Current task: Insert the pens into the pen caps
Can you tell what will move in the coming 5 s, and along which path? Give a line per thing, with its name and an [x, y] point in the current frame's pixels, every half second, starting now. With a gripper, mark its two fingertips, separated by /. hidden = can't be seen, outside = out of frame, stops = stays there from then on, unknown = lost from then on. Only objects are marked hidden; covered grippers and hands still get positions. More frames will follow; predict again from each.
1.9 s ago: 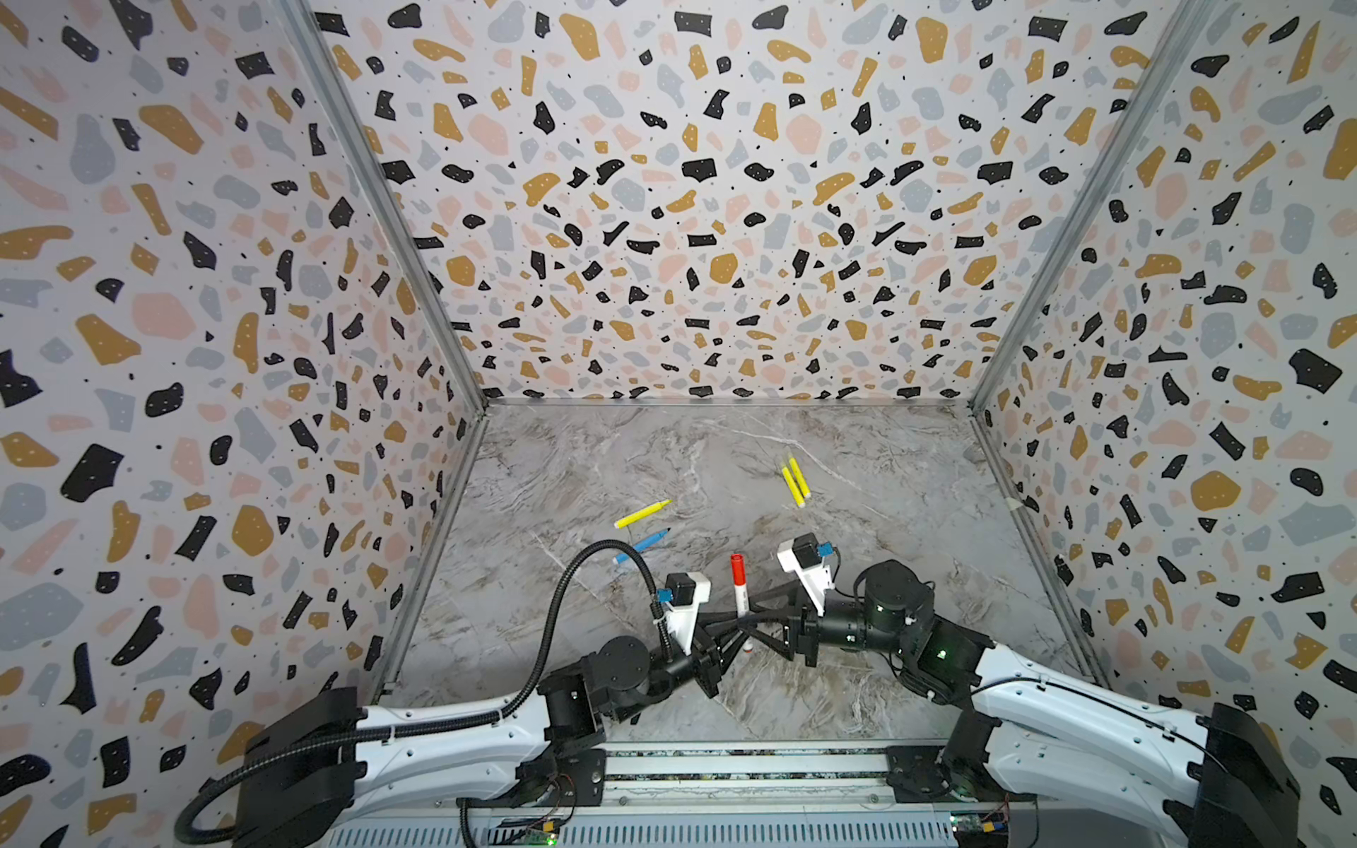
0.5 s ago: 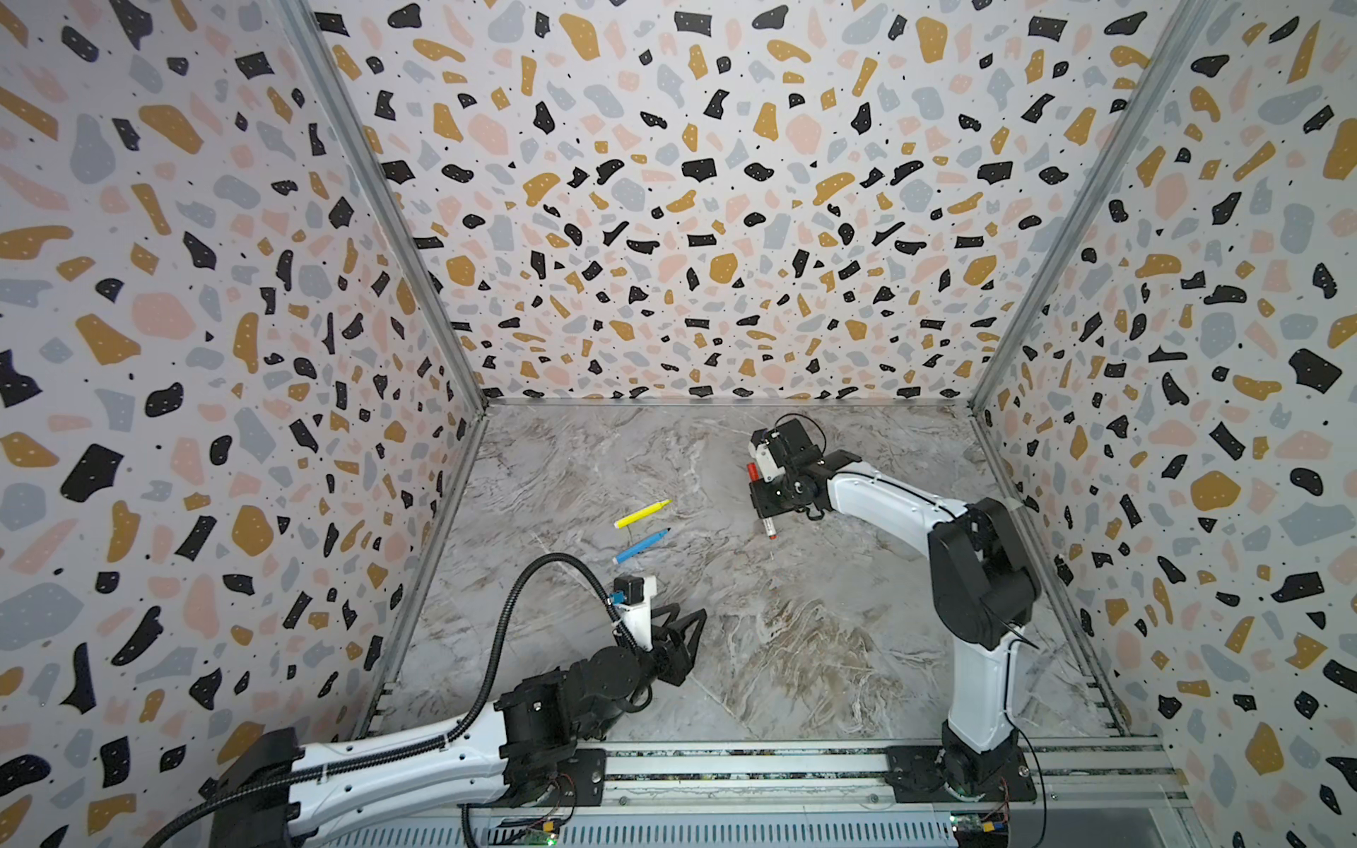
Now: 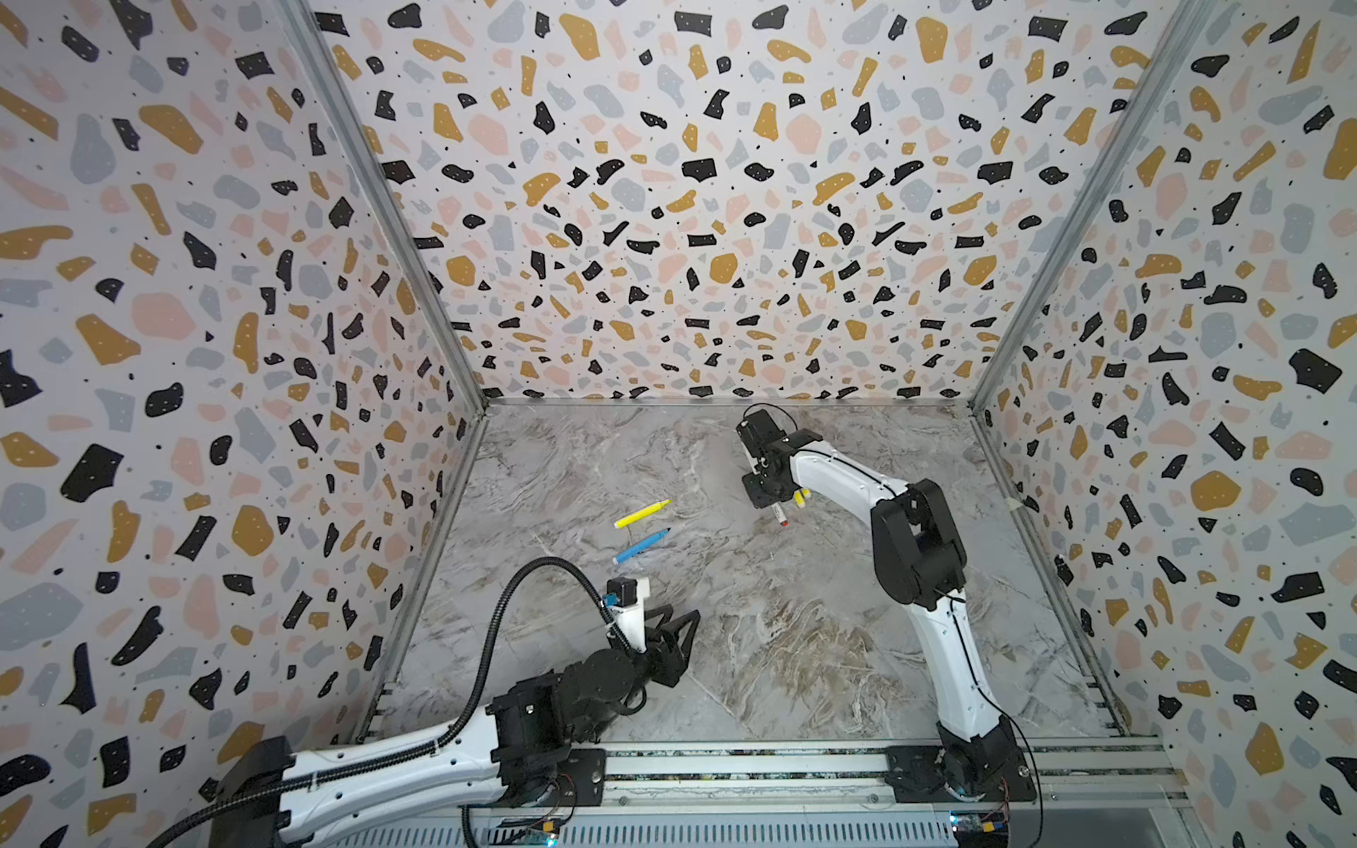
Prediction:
blue pen: [640, 547] [640, 547] [640, 547] [640, 547] [640, 547] [640, 547] [644, 546] hidden hidden [685, 560] [720, 577]
robot's left gripper: [673, 609]/[698, 615] [669, 608]/[694, 615] [638, 570]/[666, 570] [624, 554]/[651, 552] [634, 541]/[659, 543] [628, 544]/[651, 545] [635, 544]/[655, 545] [645, 549]/[663, 550] [656, 558]/[665, 559] [677, 573]/[682, 575] [722, 587]/[727, 589]
robot's right gripper: [764, 494]/[771, 491] [766, 486]/[782, 478] [756, 495]/[780, 484] [768, 534]/[790, 514] [779, 558]/[797, 536] [785, 578]/[801, 556] [787, 579]/[803, 556] [788, 579]/[803, 556] [792, 581]/[807, 559] [793, 576]/[811, 556] [782, 595]/[797, 583]

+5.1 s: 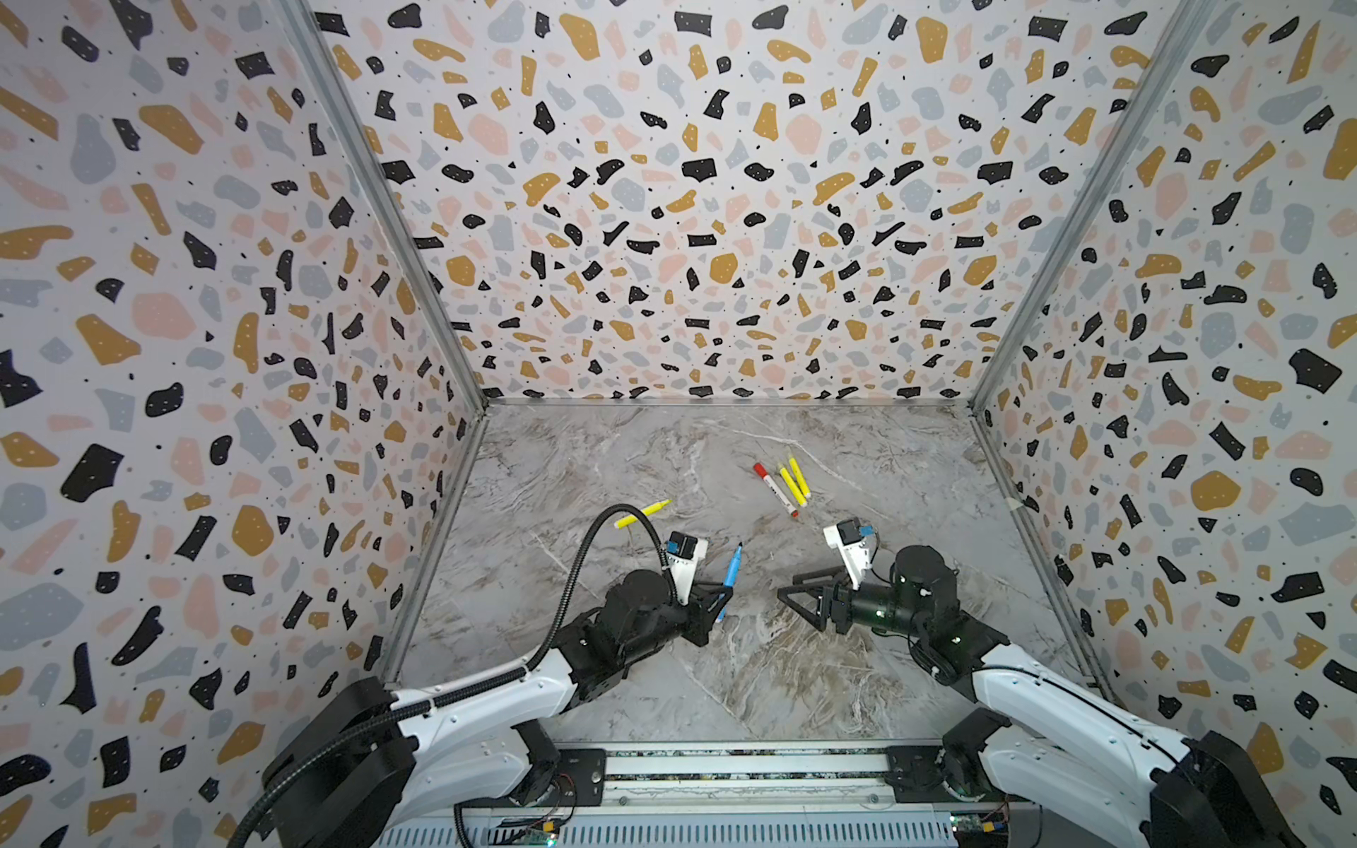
blue pen: [729, 581] [746, 591] [757, 600] [757, 598] [751, 600] [732, 603] [714, 606] [698, 608] [680, 609] stops
robot's left gripper: [725, 589]/[731, 591] [744, 598]/[749, 601] [752, 607]/[757, 610] [746, 606]/[759, 614] [747, 607]/[757, 613] [748, 608]/[753, 611] [723, 617]/[727, 619] [698, 616]/[703, 618] [681, 618]/[686, 619] stops
robot's right gripper: [779, 593]/[793, 581] [768, 585]/[777, 575] [749, 590]/[755, 582] [749, 588]/[751, 585] [743, 595]/[745, 592] [740, 597]/[745, 589] [808, 539]/[831, 537] [839, 557]/[867, 560] [828, 529]/[853, 529] [815, 534]/[836, 532] [809, 539]/[830, 535]

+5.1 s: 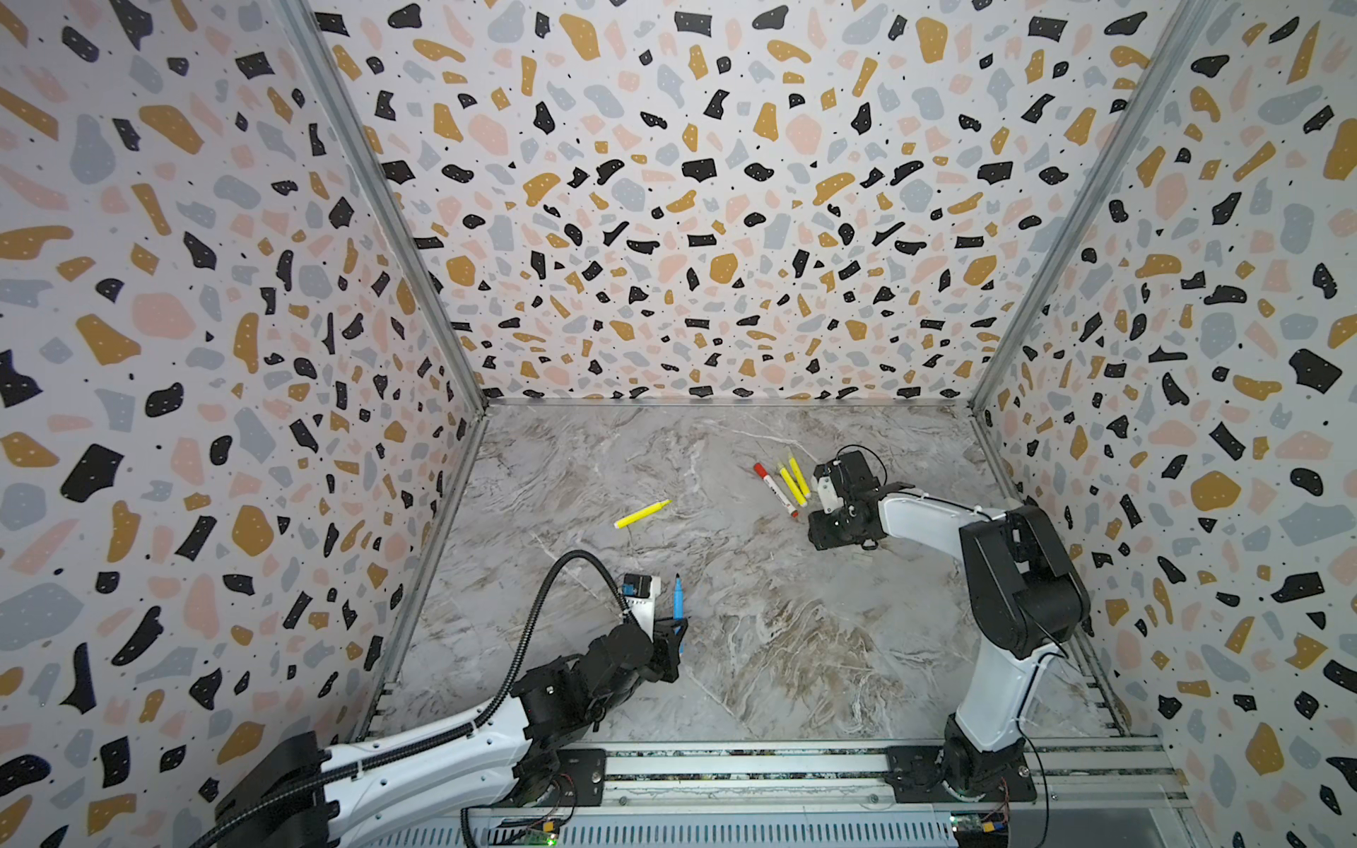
blue pen: [678, 613] [676, 613] [674, 613] [674, 613] [674, 613] [674, 613] [674, 613] [678, 614] [708, 623] [744, 631] [751, 623]
clear pen cap: [812, 547] [812, 547] hidden hidden hidden hidden hidden [776, 530] [770, 532] [762, 536] [756, 545]
robot's left gripper: [679, 622]/[684, 622] [677, 621]/[683, 622] [676, 622]/[682, 623] [676, 622]/[681, 623] [676, 623]/[681, 624] [675, 622]/[681, 623] [675, 623]/[681, 623] [676, 623]/[681, 624] [711, 622]/[715, 624] [749, 635]/[753, 638] [754, 629]/[759, 632]
robot's right gripper: [809, 537]/[830, 533] [793, 535]/[812, 530] [793, 562]/[810, 556] [801, 536]/[820, 533] [814, 543]/[833, 542] [809, 549]/[827, 548] [812, 547]/[820, 547] [793, 549]/[799, 549] [771, 526]/[774, 524] [760, 535]/[761, 533] [757, 542]/[758, 540]

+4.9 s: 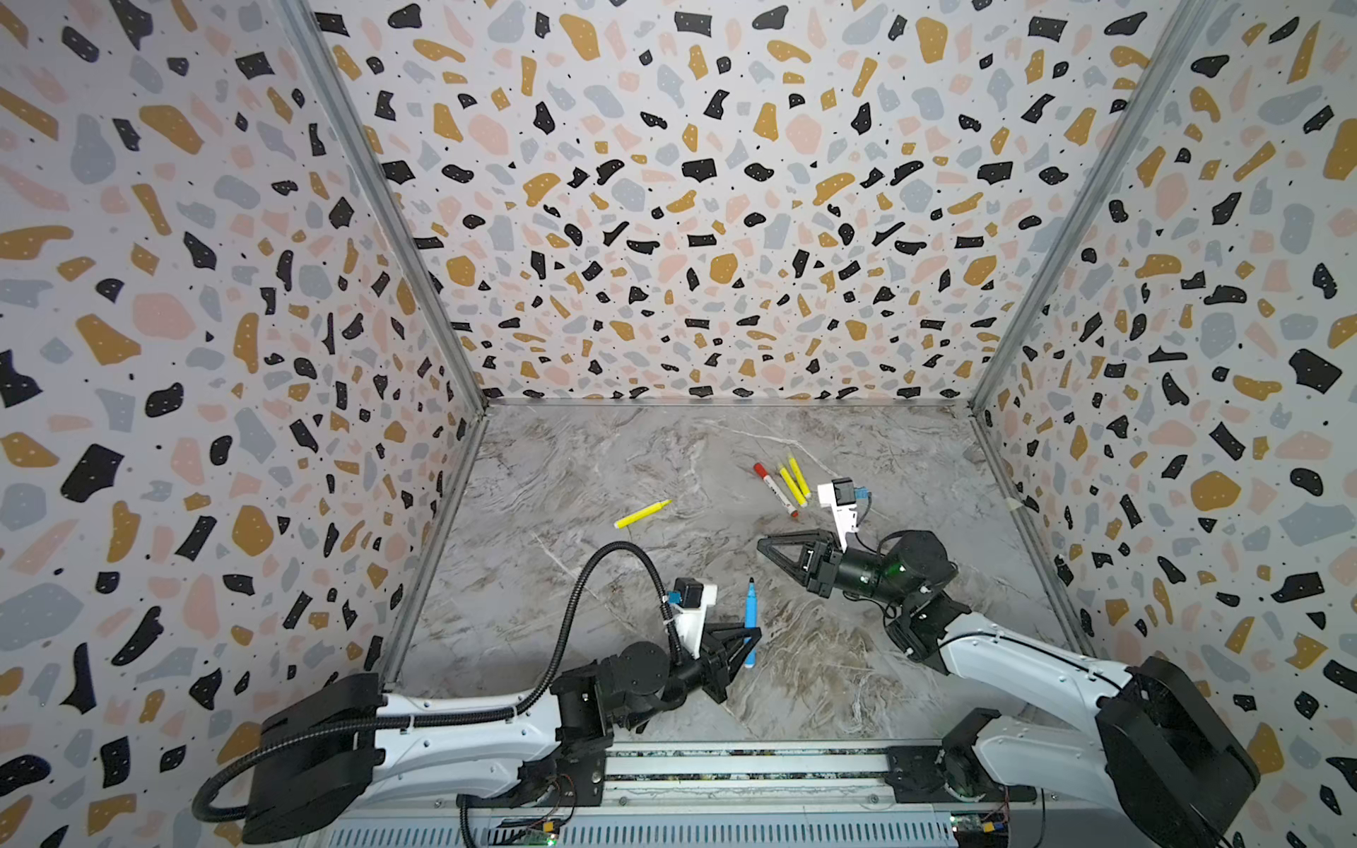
blue pen: [751, 623] [751, 623] [749, 621] [746, 621] [745, 618] [743, 615] [744, 616] [744, 619] [741, 644] [737, 657] [728, 652]
clear pen cap: [759, 541] [749, 558] [746, 558] [744, 571] [741, 572] [740, 571] [742, 572] [742, 574] [744, 602] [741, 616] [734, 612]
robot's left gripper: [754, 629]/[759, 632] [754, 629]/[759, 632] [753, 626]/[757, 629] [750, 624]/[754, 626] [750, 624]/[754, 627] [747, 617]/[751, 620] [748, 619]/[752, 622] [749, 622]/[753, 625] [745, 643]/[749, 646] [743, 655]/[747, 660] [734, 657]/[737, 661]
robot's right gripper: [759, 542]/[759, 540] [747, 555]/[747, 552] [746, 554]/[746, 551] [743, 571]/[743, 568] [742, 577]/[741, 572] [759, 598]/[760, 579] [736, 545]/[744, 529] [722, 567]/[726, 559] [726, 600]/[728, 594] [726, 616]/[729, 611] [722, 618]/[726, 613]

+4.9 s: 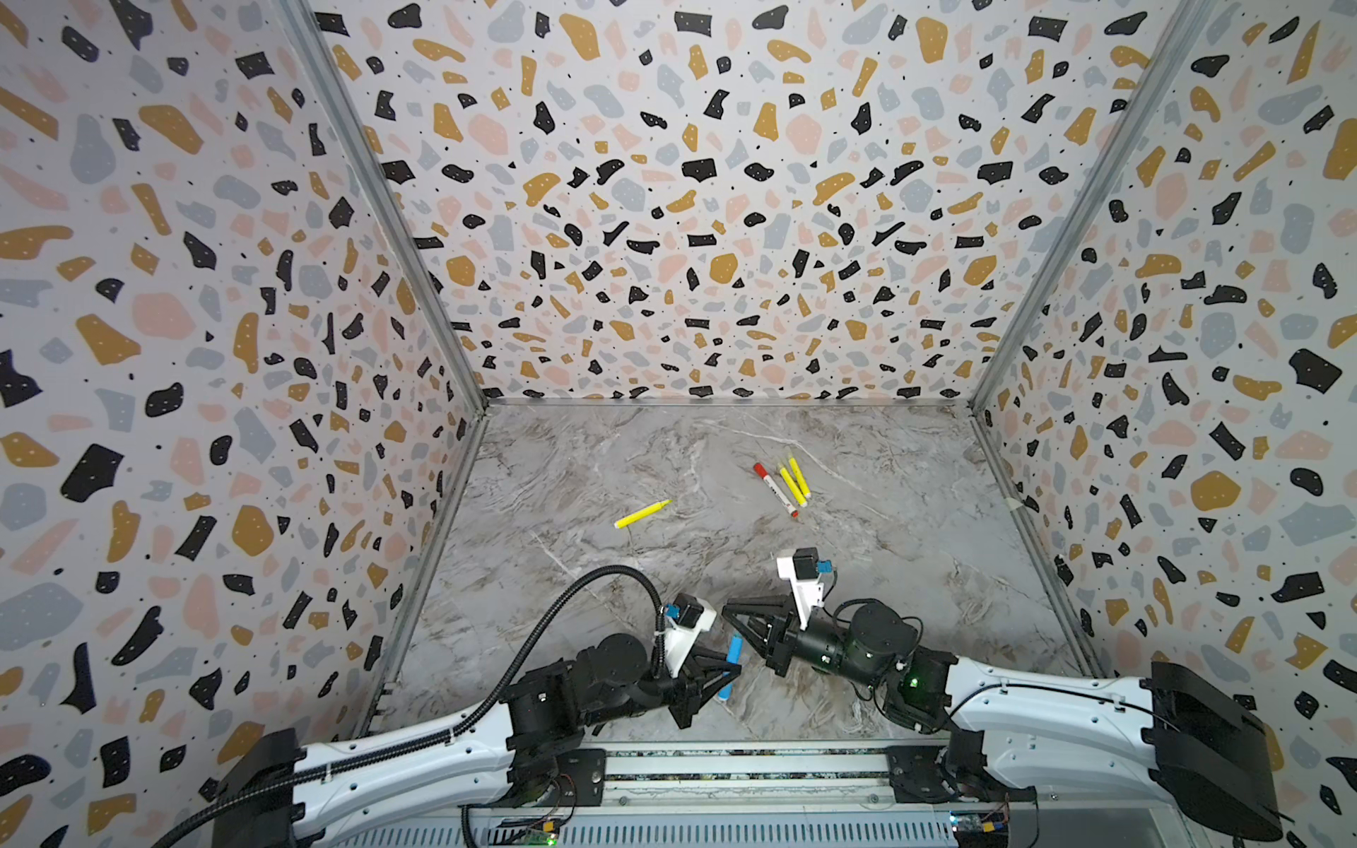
blue pen: [729, 661] [719, 594] [719, 595] [719, 596] [730, 575] [750, 540] [756, 522] [761, 506] hidden [761, 505] [761, 505]
clear pen cap: [738, 621] [710, 553] [710, 557] [710, 558] [723, 539] hidden hidden hidden hidden [749, 485] [749, 485]
robot's left gripper: [734, 657]/[737, 661] [725, 594]/[729, 597] [725, 598]/[729, 601] [724, 598]/[728, 600] [716, 593]/[731, 602] [677, 603]/[696, 607] [667, 604]/[686, 608] [663, 604]/[682, 608] [664, 586]/[685, 590] [640, 513]/[669, 513] [634, 502]/[660, 504]
robot's right gripper: [722, 618]/[725, 613] [743, 598]/[755, 577] [726, 598]/[736, 580] [708, 590]/[716, 576] [720, 572]/[723, 568] [742, 532]/[747, 529] [743, 514]/[748, 511] [755, 502]/[767, 492] [754, 494]/[770, 483] [767, 578]/[787, 560] [789, 640]/[803, 620]

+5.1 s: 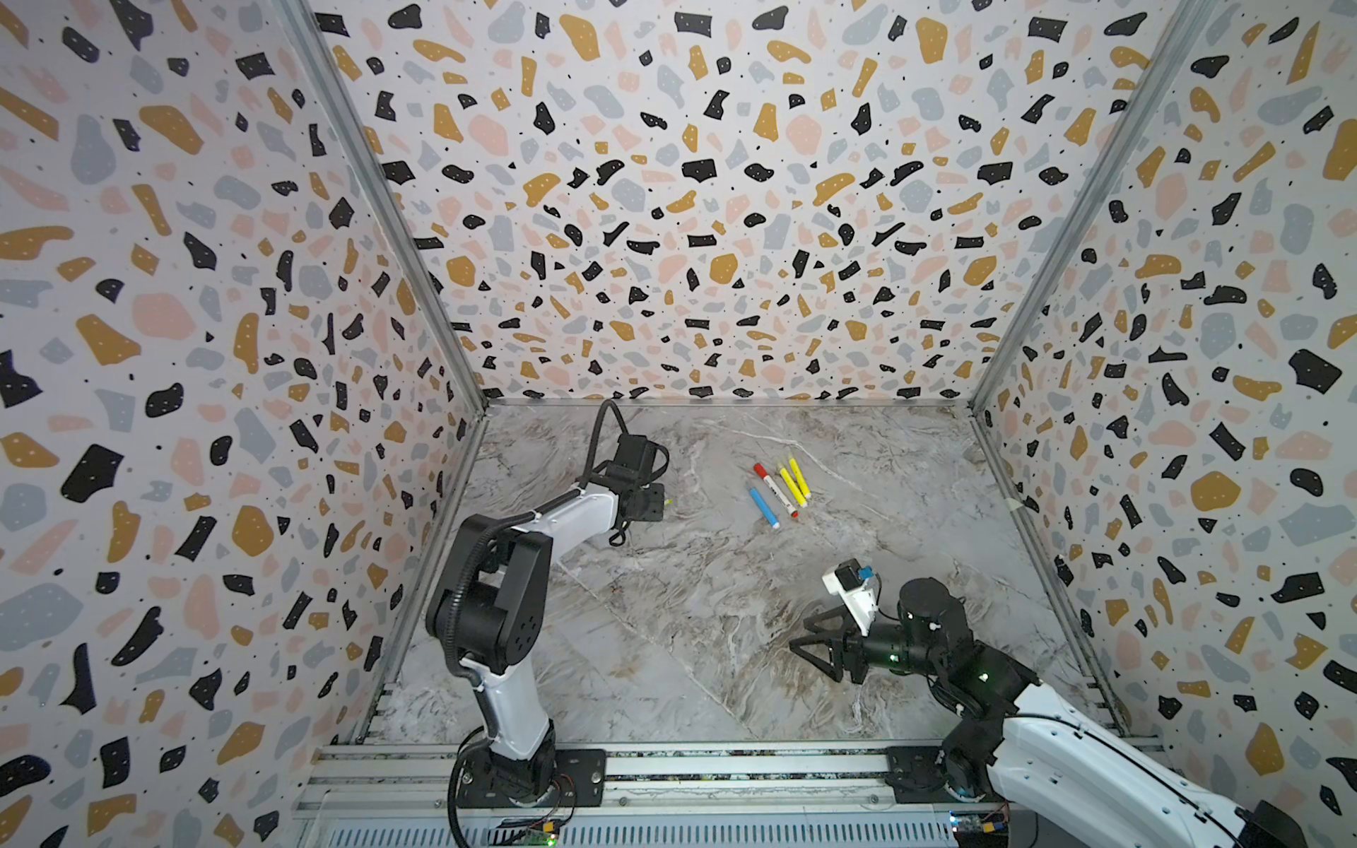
robot's left gripper: [631, 501]/[656, 503] [633, 509]/[654, 511] [639, 520]/[656, 521] [649, 533]/[653, 533] [723, 590]/[727, 592] [730, 621]/[734, 623] [741, 622]/[745, 625] [744, 626]/[747, 628] [746, 633]/[756, 641] [749, 636]/[753, 639] [740, 630]/[745, 633]
robot's right gripper: [791, 644]/[804, 625] [791, 648]/[803, 630] [791, 645]/[803, 628] [793, 639]/[806, 623] [787, 634]/[802, 623] [767, 623]/[776, 614] [749, 611]/[756, 603] [739, 606]/[741, 604] [741, 604]/[743, 601] [739, 607]/[741, 604] [765, 568]/[781, 558]

